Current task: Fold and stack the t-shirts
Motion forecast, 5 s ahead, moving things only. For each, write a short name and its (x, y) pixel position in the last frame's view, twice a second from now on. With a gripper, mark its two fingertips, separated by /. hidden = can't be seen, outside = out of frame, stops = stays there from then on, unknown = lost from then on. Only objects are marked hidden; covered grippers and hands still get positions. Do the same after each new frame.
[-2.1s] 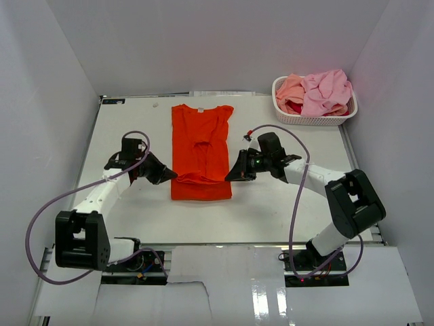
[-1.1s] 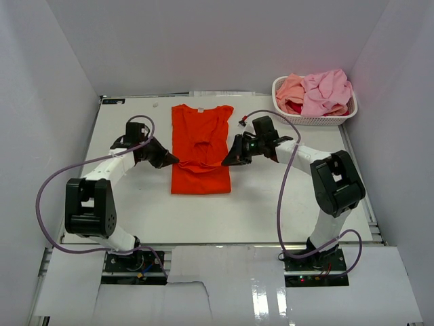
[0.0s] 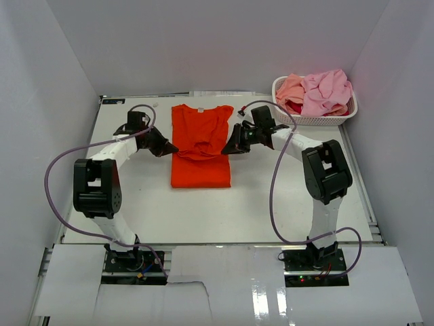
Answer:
robot's left gripper: (177, 149)/(177, 149) (178, 149)/(178, 149) (179, 153)/(179, 153) (179, 154)/(179, 154) (175, 158)/(183, 148) (169, 141)/(177, 131) (172, 158)/(172, 158) (180, 173)/(180, 173) (187, 178)/(187, 178) stops
robot's right gripper: (222, 152)/(222, 152) (221, 152)/(221, 152) (223, 152)/(223, 152) (225, 153)/(225, 154) (222, 151)/(230, 154) (224, 147)/(232, 151) (221, 149)/(222, 149) (211, 159)/(211, 159) (201, 164)/(201, 164) (191, 167)/(191, 167) (189, 164)/(189, 164)

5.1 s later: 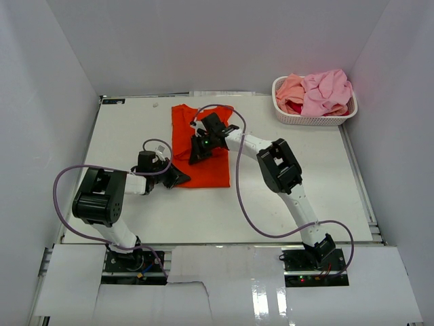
robot's left gripper: (190, 178)/(190, 178) (191, 178)/(191, 178) (192, 178)/(192, 178) (191, 178)/(191, 178) (191, 178)/(191, 178) (191, 178)/(191, 178) (191, 178)/(191, 178) (191, 178)/(191, 178) (187, 181)/(187, 181) (175, 171)/(183, 165) (162, 194)/(170, 183)
robot's right gripper: (189, 163)/(189, 163) (189, 160)/(189, 160) (191, 150)/(191, 150) (195, 136)/(195, 136) (191, 150)/(191, 150) (190, 164)/(190, 164) (188, 158)/(188, 158) (186, 142)/(186, 142) (196, 133)/(197, 132) (215, 160)/(228, 156) (229, 189)/(240, 189)

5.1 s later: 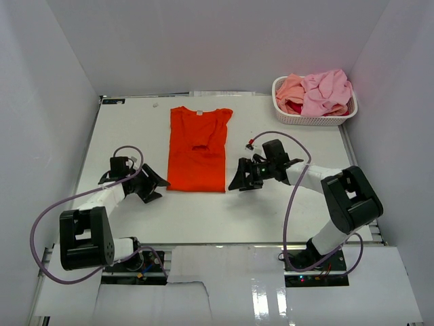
orange-red t-shirt: (197, 150) (197, 150) (197, 150) (197, 150) (197, 150) (197, 150) (197, 150) (197, 150) (202, 157) (207, 165) (209, 167)
robot's left gripper: (162, 194)/(169, 184) (162, 193)/(169, 184) (164, 190)/(170, 181) (164, 190)/(170, 182) (164, 190)/(170, 182) (165, 189)/(168, 185) (166, 188)/(170, 184) (168, 188)/(168, 188) (175, 193)/(175, 193) (180, 205)/(180, 205) (181, 201)/(181, 201)
robot's right gripper: (229, 188)/(238, 189) (224, 186)/(233, 189) (219, 188)/(227, 191) (218, 189)/(224, 191) (221, 189)/(222, 190) (221, 190)/(221, 190) (221, 189)/(221, 189) (221, 189)/(221, 189) (225, 194)/(225, 194) (237, 206)/(237, 206) (239, 208)/(239, 208)

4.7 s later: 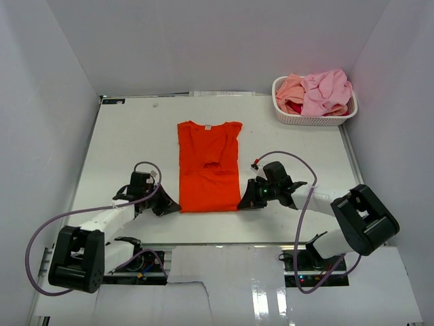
orange-red t-shirt: (209, 167) (210, 166) (209, 162) (208, 156) (208, 152) (207, 150) (207, 147) (206, 145) (206, 144) (206, 140) (207, 137)
robot's left gripper: (180, 207)/(180, 207) (181, 197)/(181, 197) (181, 185)/(181, 185) (182, 168)/(182, 168) (179, 157)/(179, 157) (178, 142)/(178, 142) (179, 131)/(179, 131) (178, 121)/(178, 121) (179, 117)/(179, 117) (181, 112)/(181, 112) (183, 109)/(183, 109)
robot's right gripper: (238, 207)/(238, 207) (239, 205)/(239, 205) (235, 193)/(235, 193) (231, 180)/(231, 180) (233, 168)/(233, 168) (231, 156)/(231, 156) (232, 146)/(232, 146) (231, 140)/(231, 140) (232, 135)/(232, 135) (232, 130)/(232, 130) (233, 123)/(233, 123)

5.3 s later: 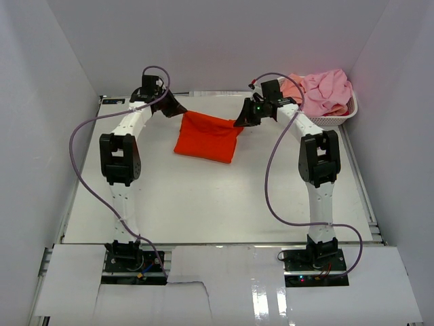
robot's left gripper: (187, 110)/(187, 110) (194, 114)/(194, 114) (192, 122)/(192, 122) (188, 113)/(188, 113) (183, 109)/(183, 109) (178, 110)/(178, 110) (177, 111)/(177, 111) (177, 118)/(177, 118) (171, 123)/(180, 114) (166, 119)/(176, 110) (169, 126)/(180, 117)
robot's right gripper: (235, 125)/(235, 125) (236, 126)/(236, 126) (237, 128)/(237, 128) (237, 125)/(237, 125) (235, 116)/(235, 116) (229, 113)/(229, 113) (228, 114)/(228, 114) (227, 112)/(228, 113) (225, 115)/(230, 116) (224, 118)/(231, 119) (226, 118)/(235, 119)

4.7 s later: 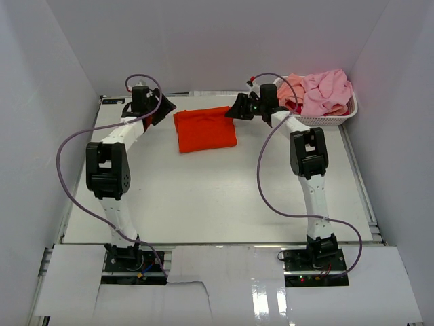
orange-red t-shirt: (206, 130) (206, 130) (206, 130) (206, 130) (206, 130) (206, 131) (207, 135) (213, 155) (219, 180) (223, 194) (223, 197)
robot's left gripper: (165, 116)/(175, 107) (170, 130)/(181, 121) (171, 136)/(180, 127) (174, 138)/(182, 130) (176, 138)/(181, 133) (182, 138)/(182, 138) (184, 140)/(184, 140) (183, 159)/(183, 159) (189, 184)/(189, 184) (189, 202)/(189, 202) (190, 209)/(192, 208)
robot's right gripper: (225, 115)/(232, 116) (226, 122)/(236, 123) (227, 126)/(236, 128) (227, 129)/(236, 132) (228, 132)/(233, 134) (231, 136)/(231, 136) (231, 143)/(231, 143) (237, 164)/(237, 164) (246, 191)/(246, 191) (252, 208)/(252, 208) (253, 211)/(254, 211)

